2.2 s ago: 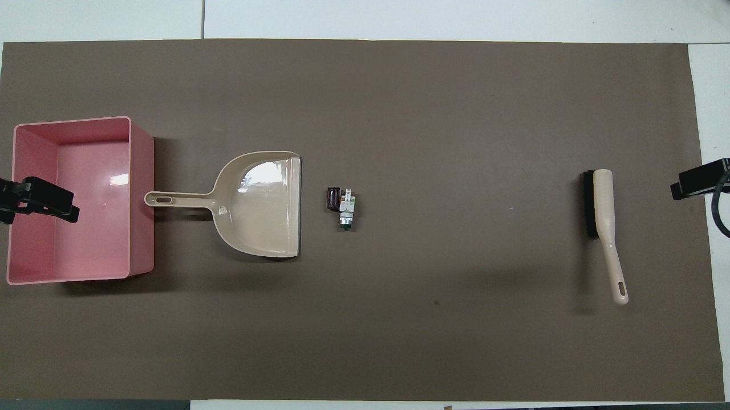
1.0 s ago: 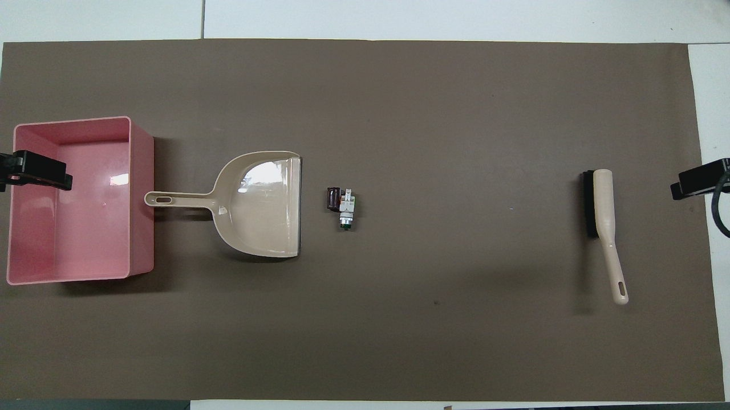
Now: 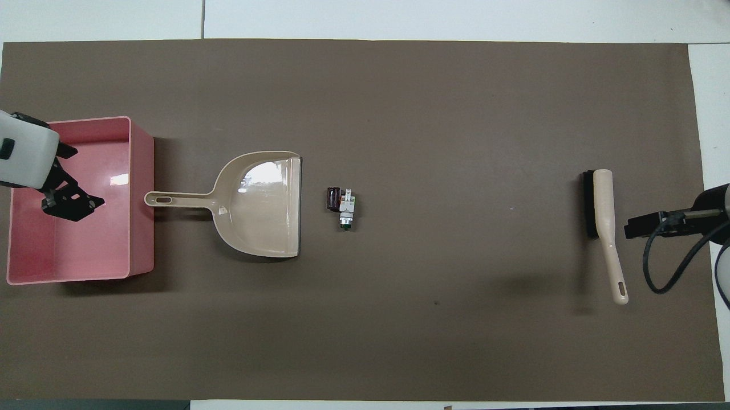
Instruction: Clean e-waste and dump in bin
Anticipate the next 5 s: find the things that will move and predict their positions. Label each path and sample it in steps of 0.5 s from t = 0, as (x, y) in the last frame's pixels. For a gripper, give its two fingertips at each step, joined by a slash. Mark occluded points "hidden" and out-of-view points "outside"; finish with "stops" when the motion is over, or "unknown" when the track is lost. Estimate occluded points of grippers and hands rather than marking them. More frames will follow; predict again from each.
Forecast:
beige dustpan: (245, 204) (245, 204) (245, 204) (245, 204) (246, 193) (246, 189) (248, 194) (257, 200) (267, 206) stops
beige hand brush with black bristles: (605, 229) (605, 229) (605, 229) (605, 229) (605, 229) (605, 229) (603, 229) (580, 224) (552, 219) (484, 223) (450, 226)
robot's left gripper: (91, 200)/(65, 154) (167, 214)/(159, 169) (197, 218)/(190, 177) (204, 219)/(197, 180) (204, 205)/(201, 187) (203, 201)/(201, 187) (200, 197)/(200, 182) (224, 206)/(224, 191) stops
robot's right gripper: (685, 226)/(631, 230) (658, 249)/(611, 250) (636, 256)/(594, 256) (629, 260)/(589, 259) (632, 264)/(596, 264) (626, 265)/(597, 265) (615, 266)/(603, 266) (611, 256)/(600, 258) (572, 255)/(560, 259) (503, 262)/(490, 265) (464, 264)/(452, 266)

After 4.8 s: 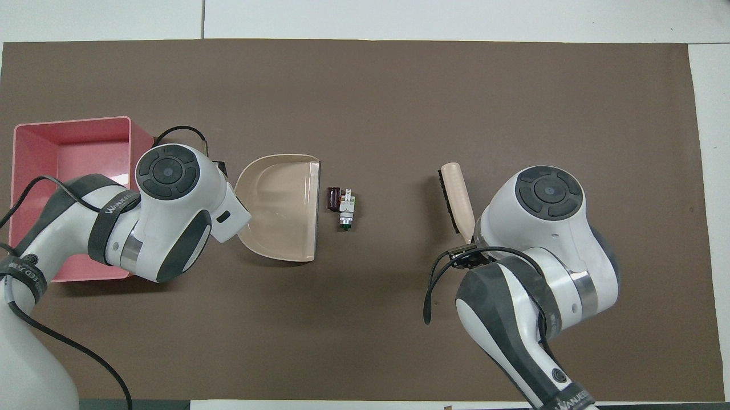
beige hand brush with black bristles: (464, 224) (423, 229) (397, 229) (382, 232) (366, 235) (355, 231) (337, 230) (321, 231) (307, 229) (314, 230) (344, 210)
small black electronic component: (333, 198) (333, 198) (333, 198) (333, 198) (331, 198) (327, 197) (313, 197) (293, 194) (264, 189) (271, 191) (267, 186)
grey and green push-button switch: (347, 208) (347, 208) (347, 208) (347, 208) (345, 208) (338, 206) (324, 204) (307, 204) (285, 200) hidden (279, 199)
robot's right gripper: (480, 261)/(468, 263) (436, 266)/(425, 268) (409, 262)/(397, 264) (393, 271)/(382, 271) (375, 277)/(363, 277) (362, 274)/(350, 274) (343, 270)/(332, 270) (323, 276)/(312, 275) (309, 270)/(298, 269) (317, 270)/(306, 269) (353, 259)/(340, 259)

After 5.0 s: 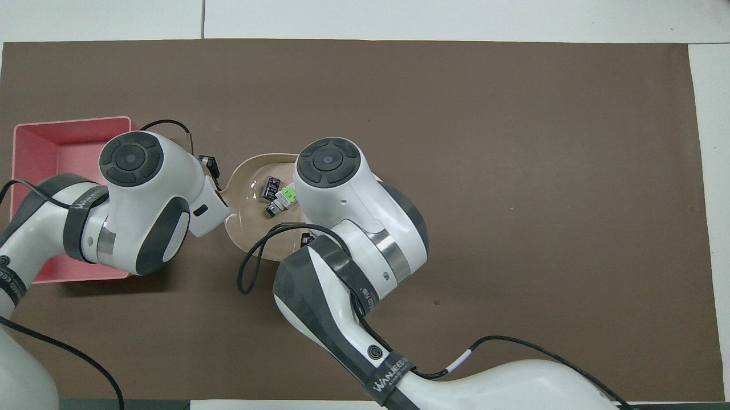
beige dustpan: (255, 205) (200, 182) (87, 170) (17, 177) (7, 182) (6, 180) (56, 180) (190, 197) (239, 204) (244, 206) (245, 207)
beige hand brush with black bristles: (336, 211) (451, 207) (571, 213) (605, 221) (604, 227) (602, 230) (601, 232) (597, 237) stops
small black electronic component: (270, 188) (218, 163) (91, 149) (13, 155) (38, 180) (113, 219) hidden hidden hidden hidden hidden
grey and green push-button switch: (283, 200) (230, 175) (123, 161) (40, 170) (67, 183) (117, 191) hidden hidden hidden hidden hidden
robot's left gripper: (211, 204)/(213, 189) (160, 188)/(162, 172) (27, 173)/(27, 155) outside outside outside outside (143, 197)/(145, 180) (191, 205)/(192, 190) (197, 206)/(199, 192) (203, 215)/(205, 185)
robot's right gripper: (349, 260)/(336, 259) (460, 245)/(447, 245) (591, 252)/(578, 253) (631, 257)/(619, 258) (620, 261)/(608, 263) (617, 265)/(605, 265) (616, 269)/(604, 269) (621, 269)/(602, 270) (641, 254)/(602, 256) (685, 217)/(633, 221) outside/(681, 202)

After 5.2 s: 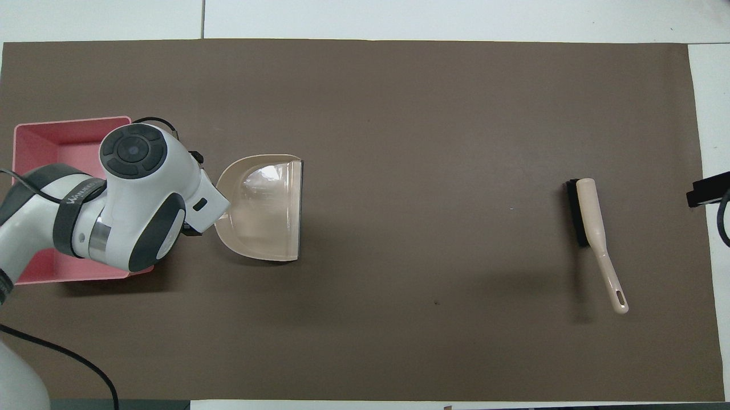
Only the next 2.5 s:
robot's left gripper: (197, 218)/(197, 177) (153, 229)/(121, 197) (112, 192)/(61, 182) (47, 173)/outside (53, 179)/outside (54, 179)/outside
robot's right gripper: outside/(696, 198) outside/(683, 199) outside/(678, 195) outside/(687, 193) outside/(681, 191) outside/(679, 190)

